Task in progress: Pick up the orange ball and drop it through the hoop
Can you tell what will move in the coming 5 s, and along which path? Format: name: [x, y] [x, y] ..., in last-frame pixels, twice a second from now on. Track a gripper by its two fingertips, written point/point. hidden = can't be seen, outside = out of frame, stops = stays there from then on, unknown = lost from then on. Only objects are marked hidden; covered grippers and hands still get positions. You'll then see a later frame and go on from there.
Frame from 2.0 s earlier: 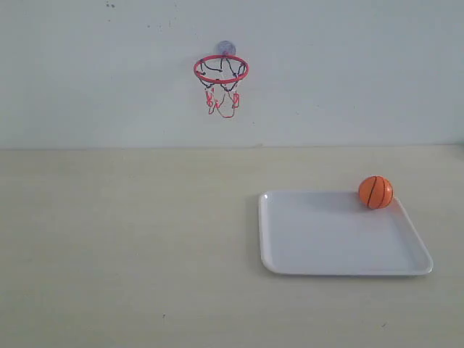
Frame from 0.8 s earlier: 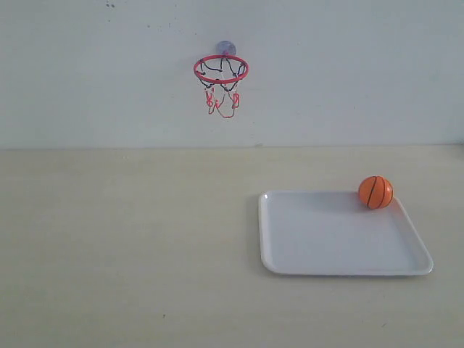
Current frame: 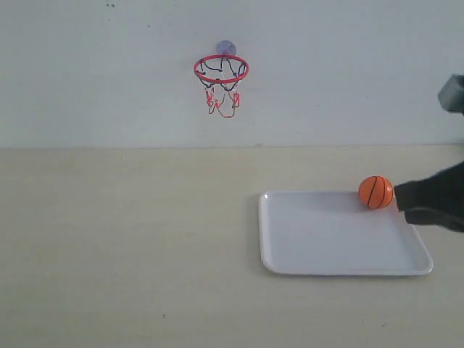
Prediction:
orange mini basketball: [376, 192] [376, 192] [376, 192] [371, 192] [367, 192] [315, 133] [254, 52] [230, 34] [228, 37] [225, 48] [225, 147]
robot's right gripper: [409, 217]/[409, 217] [378, 160]/[418, 158] [369, 176]/[412, 176] [360, 191]/[399, 191] [359, 190]/[391, 190] [303, 124]/[328, 135] [246, 20]/[266, 42] [223, 25]/[243, 45] [221, 22]/[242, 42] [216, 31]/[241, 51] [211, 31]/[240, 54]

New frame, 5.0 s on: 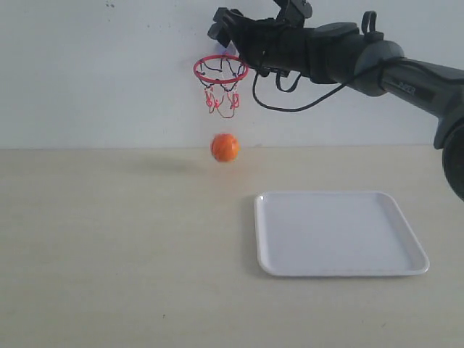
orange mini basketball: [225, 147] [234, 208] [244, 291] hidden hidden hidden hidden hidden hidden hidden hidden
robot's right gripper: [211, 31]/[240, 54] [222, 17]/[251, 39] [272, 85]/[272, 85] [320, 107]/[320, 107] [373, 170]/[373, 170] [426, 193]/[426, 193] [430, 170]/[430, 170] outside outside outside outside

